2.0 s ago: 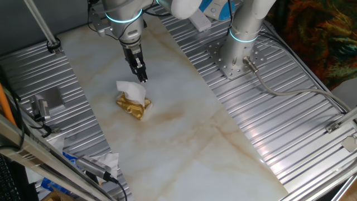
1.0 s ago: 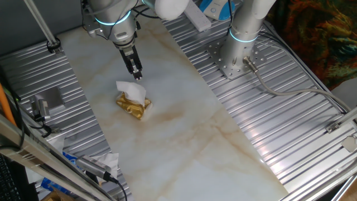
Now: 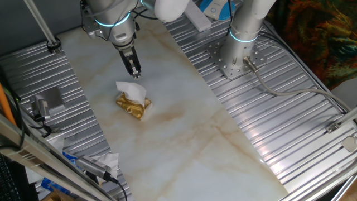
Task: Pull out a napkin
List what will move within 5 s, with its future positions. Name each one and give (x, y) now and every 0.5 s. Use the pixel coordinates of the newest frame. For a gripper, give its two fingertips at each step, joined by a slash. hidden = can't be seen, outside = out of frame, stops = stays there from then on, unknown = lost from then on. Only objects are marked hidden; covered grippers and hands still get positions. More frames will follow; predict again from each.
gold tissue pack: (134, 106) (134, 106) (134, 106) (134, 106) (134, 106) (134, 106) (134, 106) (135, 104) (140, 97) (138, 97) (135, 90)
white napkin: (133, 92) (133, 92) (133, 92) (133, 92) (133, 92) (133, 92) (134, 92) (136, 92) (140, 87) (138, 85) (135, 77)
gripper: (138, 77)/(136, 74) (136, 83)/(132, 71) (134, 86)/(130, 68) (137, 99)/(133, 80) (139, 97)/(135, 79) (139, 96)/(136, 82) (138, 93)/(137, 88) (139, 89)/(139, 89) (142, 84)/(142, 84) (140, 82)/(140, 82) (136, 69)/(136, 69)

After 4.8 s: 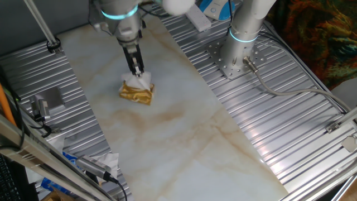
gold tissue pack: (137, 93) (132, 85) (138, 94) (135, 90) (135, 90) (138, 95) (139, 95) (139, 94) (138, 95) (141, 95) (140, 90)
white napkin: (138, 80) (131, 73) (135, 82) (134, 77) (132, 78) (132, 84) (136, 84) (137, 83) (136, 84) (137, 85) (134, 80)
gripper: (140, 78)/(140, 78) (134, 69)/(134, 69) (138, 78)/(138, 78) (138, 79)/(138, 79) (128, 72)/(128, 72) (137, 79)/(137, 79) (140, 75)/(140, 75) (141, 81)/(141, 81) (138, 79)/(138, 79) (139, 77)/(139, 77) (137, 71)/(137, 71)

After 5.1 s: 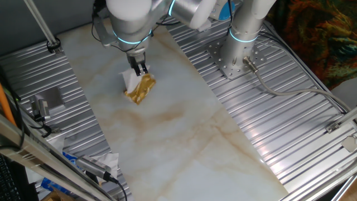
gold tissue pack: (140, 88) (137, 88) (134, 89) (141, 90) (139, 88) (133, 87) (143, 87) (142, 87) (137, 92) (137, 91) (136, 89)

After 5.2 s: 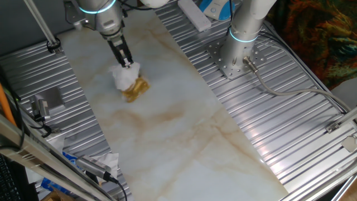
gold tissue pack: (135, 88) (138, 89) (140, 86) (142, 83) (144, 80) (142, 80) (138, 81) (134, 80) (133, 79) (132, 76) (131, 71)
white napkin: (126, 75) (132, 78) (132, 76) (131, 72) (130, 68) (128, 68) (125, 69) (122, 68) (120, 66) (121, 63) (122, 58)
gripper: (130, 67)/(130, 67) (141, 71)/(141, 71) (143, 71)/(143, 71) (136, 68)/(136, 68) (132, 60)/(132, 60) (131, 57)/(131, 57) (129, 57)/(129, 57) (126, 58)/(126, 58) (123, 56)/(123, 56) (126, 49)/(126, 49) (128, 67)/(128, 67)

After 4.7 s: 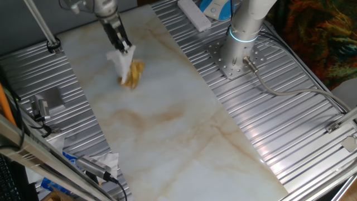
gold tissue pack: (131, 74) (131, 69) (132, 64) (133, 81) (137, 86) (140, 85) (141, 84) (140, 82) (139, 81) stops
white napkin: (122, 61) (121, 55) (121, 50) (123, 65) (123, 70) (128, 71) (134, 72) (135, 70) (137, 68) (138, 73) (133, 71)
gripper: (126, 57)/(126, 57) (127, 64)/(127, 64) (124, 43)/(124, 43) (125, 55)/(125, 55) (128, 58)/(128, 58) (139, 66)/(139, 66) (134, 60)/(134, 60) (120, 50)/(120, 50) (134, 58)/(134, 58) (141, 72)/(141, 72) (141, 66)/(141, 66)

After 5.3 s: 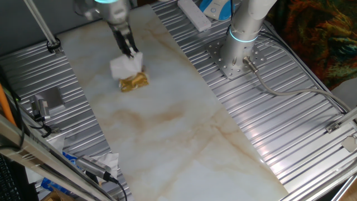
white napkin: (127, 66) (120, 58) (126, 61) (129, 63) (128, 61) (126, 58) (130, 69) (132, 83) (134, 89) (138, 92) (142, 95)
gripper: (130, 57)/(130, 57) (122, 46)/(122, 46) (134, 57)/(134, 57) (141, 68)/(141, 68) (131, 60)/(131, 60) (130, 60)/(130, 60) (134, 75)/(134, 75) (134, 84)/(134, 84) (136, 86)/(136, 86) (138, 91)/(134, 81) (140, 93)/(131, 75)

